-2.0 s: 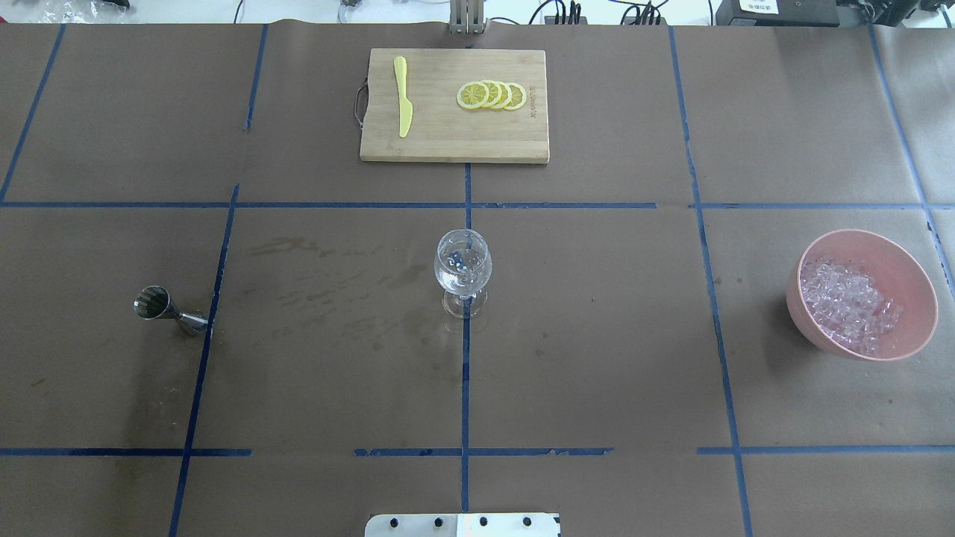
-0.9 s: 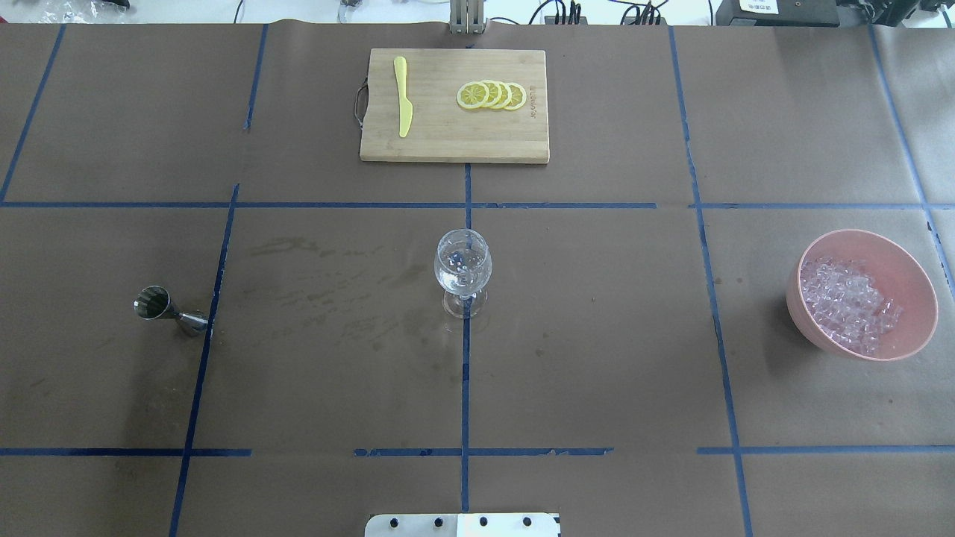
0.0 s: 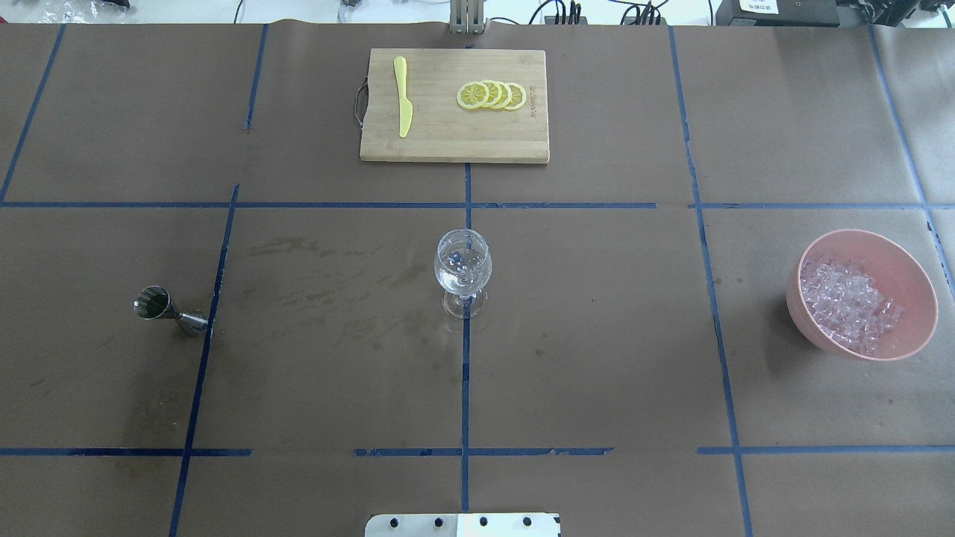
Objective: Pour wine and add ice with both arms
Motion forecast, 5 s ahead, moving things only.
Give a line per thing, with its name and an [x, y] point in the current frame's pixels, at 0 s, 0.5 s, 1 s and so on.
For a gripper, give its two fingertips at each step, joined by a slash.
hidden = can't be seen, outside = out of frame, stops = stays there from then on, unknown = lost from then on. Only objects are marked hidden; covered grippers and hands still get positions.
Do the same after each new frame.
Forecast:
robot's left gripper: outside outside/[6, 134] [75, 137]/[128, 166] [92, 201]/[151, 227] [115, 259]/[174, 279] [119, 284]/[177, 301] [136, 300]/[193, 315] [149, 305]/[201, 318] [154, 305]/[202, 318] [165, 305]/[194, 313] [167, 305]/[195, 312]

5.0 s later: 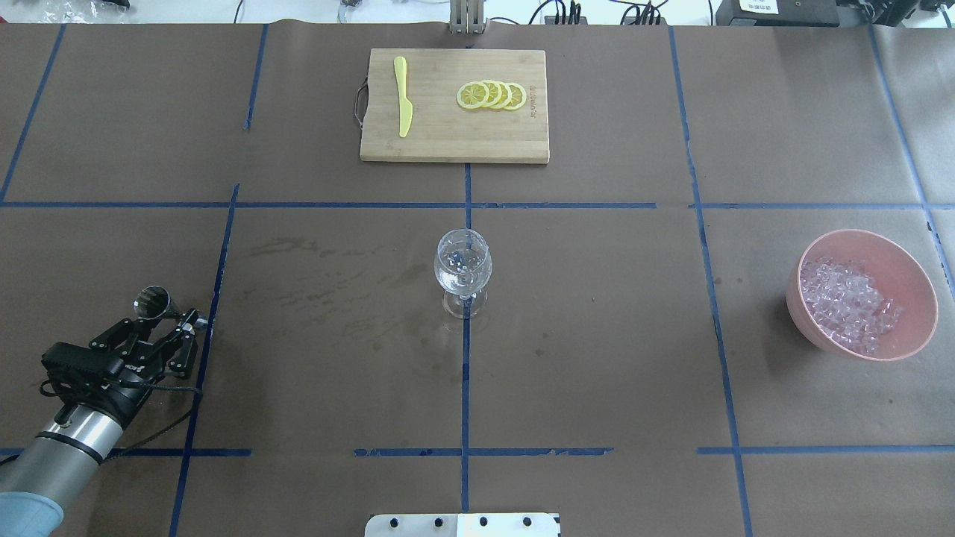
steel jigger: [169, 310] [169, 310] [171, 308] [174, 304] [197, 285] [238, 260] [299, 243] [363, 228] [395, 218] [400, 212] [406, 210]
robot's left gripper: [167, 305]/[195, 312] [169, 305]/[196, 312] [179, 305]/[191, 309] [180, 301]/[193, 304] [201, 281]/[214, 287] [248, 253]/[260, 260] [314, 233]/[326, 240] [370, 220]/[383, 228] [390, 212]/[402, 221] [390, 197]/[400, 207] [394, 197]/[403, 208]

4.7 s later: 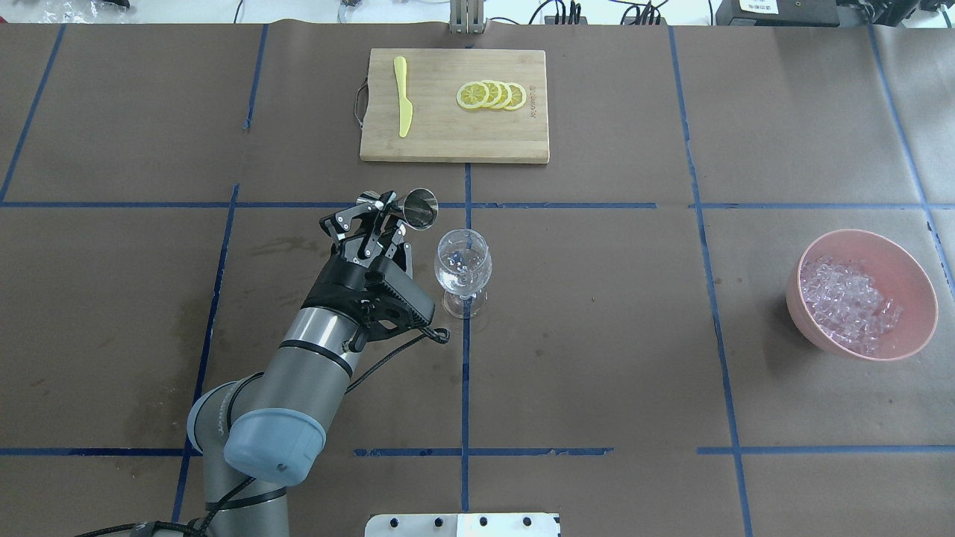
steel jigger: [403, 209] [408, 211] [412, 210] [415, 207] [413, 207] [414, 207] [414, 206] [406, 197] [332, 176] [218, 162] [125, 178]
robot's left gripper: [392, 195]/[401, 206] [400, 196]/[407, 207] [409, 191]/[413, 202] [412, 192]/[414, 203] [413, 192]/[413, 203] [414, 192]/[413, 202] [414, 192]/[415, 202] [405, 176]/[409, 188] [341, 153]/[347, 166] [214, 139]/[221, 153] [120, 171]/[129, 186]

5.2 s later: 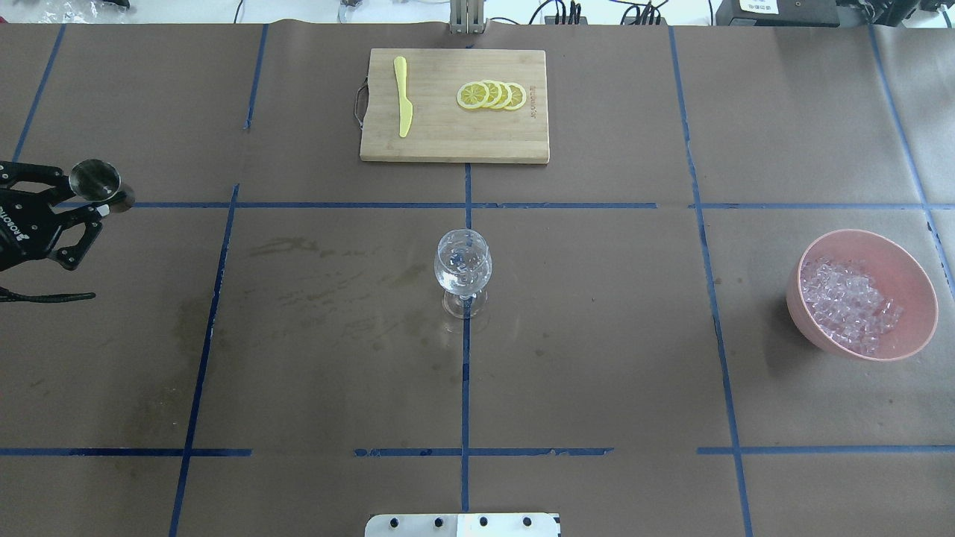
steel jigger: [100, 185] [97, 204] [111, 229] [127, 255] [142, 281] [151, 303] [158, 314] [163, 318] stops
robot's left gripper: [116, 180]/[125, 193] [114, 206]/[123, 215] [134, 228]/[143, 235] [143, 252]/[153, 258] [156, 283]/[166, 289] [163, 303]/[173, 309] [172, 314]/[182, 320] [176, 317]/[186, 323] [175, 317]/[188, 325] [147, 305]/[191, 329] [129, 282]/[180, 304]

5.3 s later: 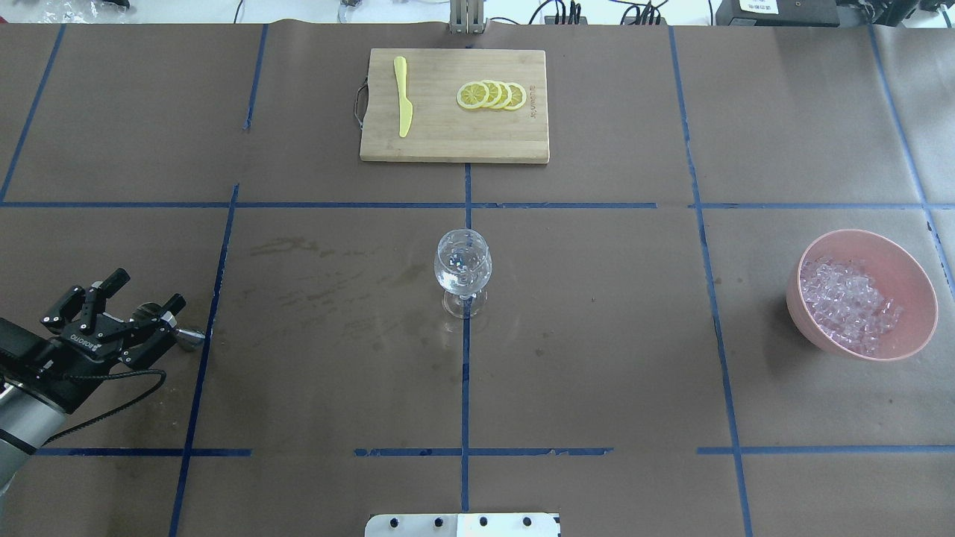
robot's left gripper: [129, 274]/[181, 297] [117, 237]/[167, 268] [23, 162]/[79, 195] outside outside outside outside outside outside stops
robot's right gripper: outside outside outside outside outside outside outside [938, 218]/outside [881, 259]/[928, 244] [848, 290]/[895, 269] [837, 302]/[879, 281]

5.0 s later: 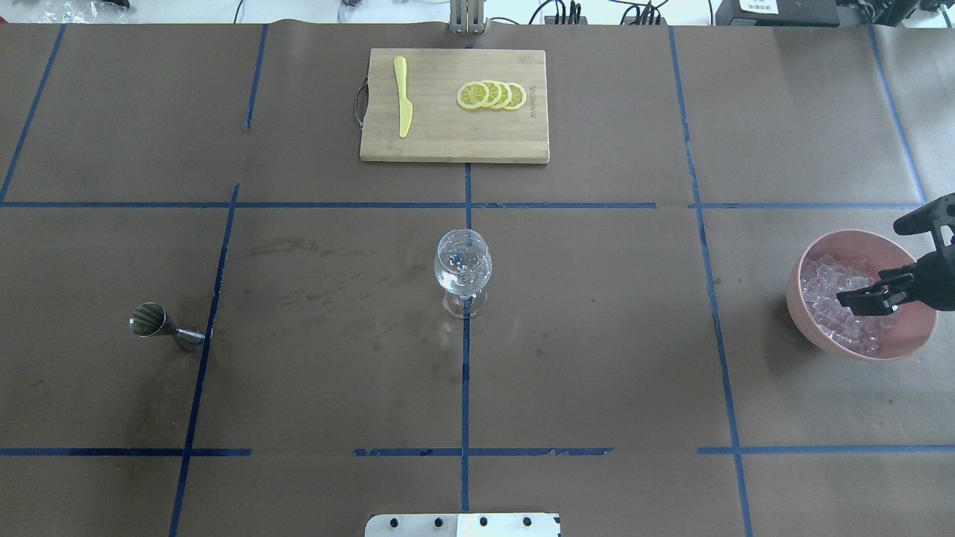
robot's right gripper: [837, 302]/[878, 281] [837, 303]/[869, 288] [838, 304]/[863, 292] [840, 291]/[852, 285] [795, 247]/[807, 241] [685, 201]/[700, 198] [542, 219]/[560, 217] [475, 241]/[494, 239] [453, 244]/[472, 241] [441, 250]/[493, 243] [439, 251]/[510, 241]

